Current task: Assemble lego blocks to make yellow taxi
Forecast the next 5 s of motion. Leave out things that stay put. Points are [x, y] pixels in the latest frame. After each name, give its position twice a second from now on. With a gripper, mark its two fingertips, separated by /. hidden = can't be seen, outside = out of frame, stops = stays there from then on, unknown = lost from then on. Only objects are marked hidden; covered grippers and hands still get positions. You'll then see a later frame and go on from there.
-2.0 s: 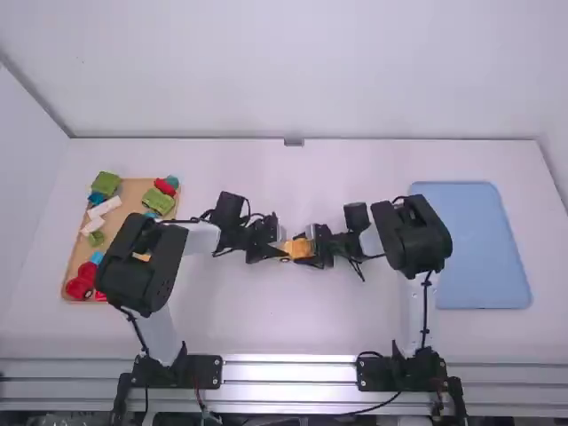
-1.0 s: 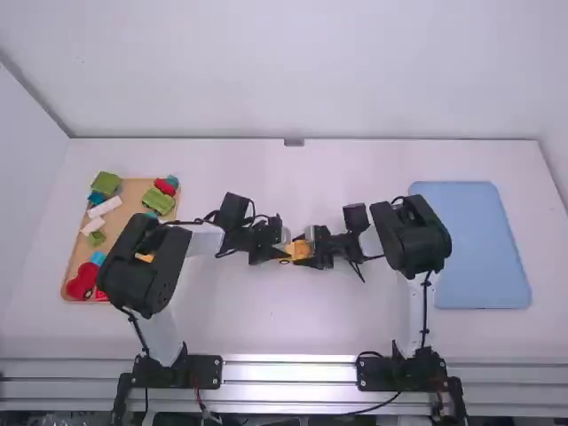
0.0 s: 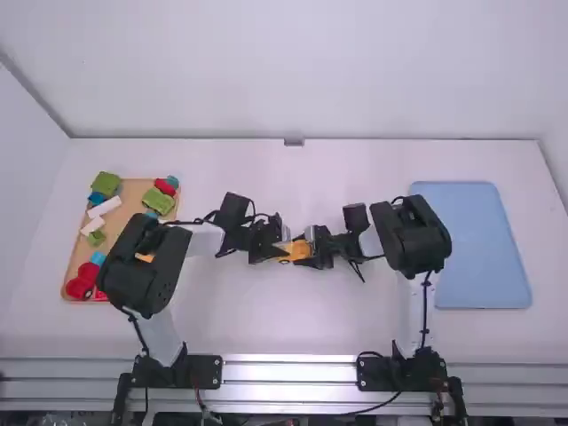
robot's left gripper: [287, 244]/[287, 253] [287, 243]/[288, 254] [287, 241]/[288, 256] [291, 239]/[291, 240] [288, 250]/[288, 250] [287, 252]/[287, 252] [281, 234]/[281, 234] [257, 200]/[268, 221] [241, 189]/[265, 214] [231, 179]/[262, 192] [140, 199]/[176, 184]
robot's right gripper: [294, 261]/[293, 241] [294, 261]/[293, 241] [294, 261]/[293, 241] [294, 261]/[293, 241] [293, 261]/[292, 242] [293, 262]/[292, 243] [293, 262]/[292, 243] [292, 260]/[293, 235] [299, 253]/[303, 223] [292, 207]/[303, 176] [243, 202]/[252, 167]

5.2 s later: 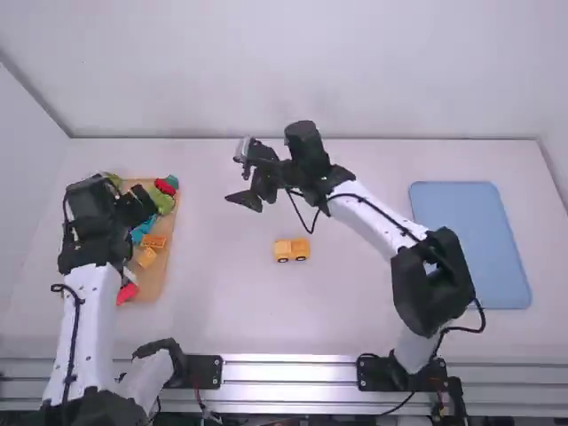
robot's left gripper: [111, 215]/[146, 192] [88, 232]/[120, 203] [90, 232]/[121, 203] [103, 233]/[135, 208] [126, 245]/[160, 235] [130, 243]/[161, 250] [127, 248]/[154, 262] [132, 250]/[158, 265] [142, 257]/[157, 266] [142, 258]/[157, 266] [142, 264]/[156, 270]
robot's right gripper: [228, 197]/[235, 160] [210, 203]/[220, 169] [209, 202]/[219, 167] [206, 201]/[216, 166] [208, 197]/[219, 162] [206, 193]/[218, 157] [209, 191]/[222, 156] [211, 193]/[224, 159] [212, 194]/[225, 160] [212, 196]/[226, 162] [215, 193]/[230, 159]

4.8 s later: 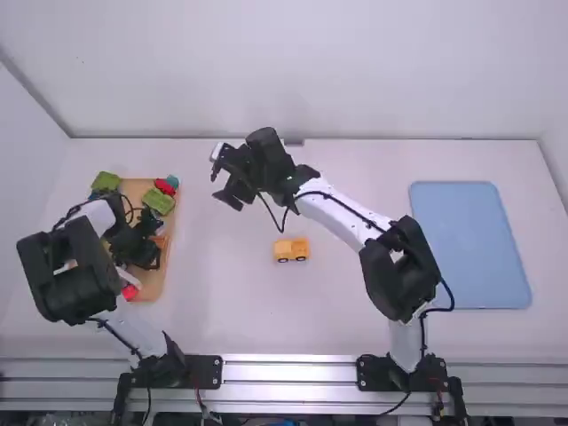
small yellow lego block: hidden hidden hidden hidden hidden [202, 197] [259, 179] [267, 183] stops
robot's left gripper: [140, 258]/[158, 266] [143, 262]/[153, 267] [144, 261]/[156, 265] [148, 261]/[155, 264] [141, 240]/[150, 243] [204, 197]/[209, 205] [259, 173]/[263, 183] [268, 181]/[271, 191] stops
robot's right gripper: [215, 193]/[229, 160] [216, 192]/[230, 158] [216, 193]/[230, 159] [217, 194]/[231, 161] [226, 186]/[242, 155] [241, 183]/[245, 151] [257, 199]/[251, 166] [278, 205]/[266, 162] [265, 178]/[263, 137] [276, 190]/[274, 148] [271, 193]/[270, 159]

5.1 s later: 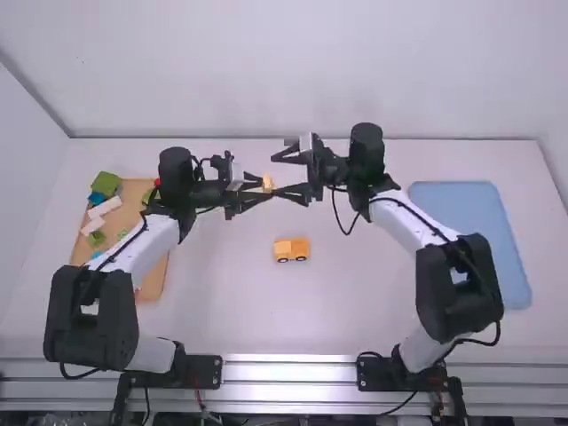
small yellow lego block: [268, 184] [268, 185] [268, 185] [272, 184] [289, 178] hidden [343, 241] [333, 237] [328, 237] [333, 244] [333, 248]
robot's left gripper: [270, 183]/[272, 194] [270, 184]/[272, 194] [271, 186]/[272, 196] [270, 173]/[273, 212] [259, 177]/[272, 207] [248, 173]/[268, 200] [248, 178]/[267, 206] stops
robot's right gripper: [272, 191]/[271, 160] [268, 194]/[267, 169] [264, 193]/[263, 175] [263, 187]/[263, 176] [285, 177]/[292, 170] [332, 220]/[343, 218] [336, 233]/[345, 234] [330, 228]/[339, 233] [330, 232]/[335, 241] [337, 237]/[339, 247] [337, 242]/[338, 252]

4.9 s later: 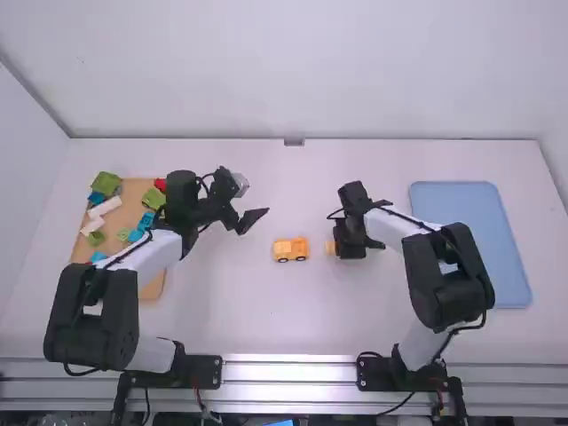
robot's left gripper: [248, 181]/[267, 209] [248, 183]/[267, 210] [248, 183]/[267, 210] [248, 183]/[267, 210] [248, 183]/[267, 210] [248, 183]/[267, 210] [238, 186]/[261, 210] [236, 185]/[260, 209] [245, 189]/[265, 215] [251, 187]/[268, 216] [261, 192]/[273, 223]
robot's right gripper: [338, 242]/[339, 252] [337, 241]/[338, 250] [335, 240]/[337, 250] [335, 237]/[337, 254] [333, 220]/[339, 253] [337, 205]/[349, 238] [347, 181]/[378, 201] [358, 166]/[395, 172] [321, 210]/[341, 187] [318, 234]/[324, 204] [320, 251]/[319, 224]

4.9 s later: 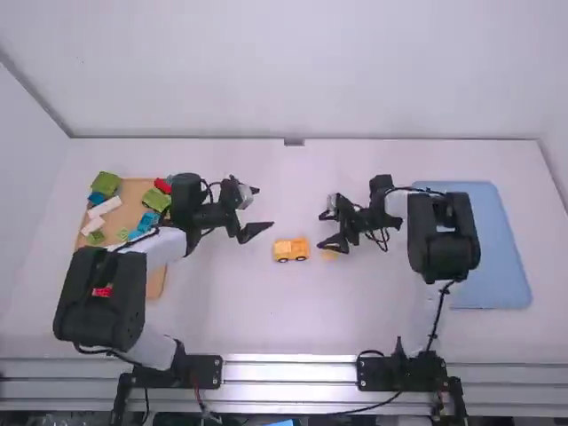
robot's left gripper: [260, 191]/[272, 223] [262, 194]/[274, 224] [264, 194]/[275, 225] [265, 195]/[275, 226] [265, 197]/[275, 227] [264, 197]/[275, 227] [267, 198]/[276, 229] [268, 205]/[275, 237] [270, 207]/[276, 240] stops
robot's right gripper: [318, 246]/[319, 219] [328, 255]/[322, 225] [331, 258]/[326, 230] [327, 260]/[323, 243] [329, 254]/[327, 245] [328, 255]/[326, 247] [324, 261]/[321, 246] [326, 260]/[323, 245] [322, 258]/[321, 245] [323, 258]/[322, 245] [327, 257]/[327, 243]

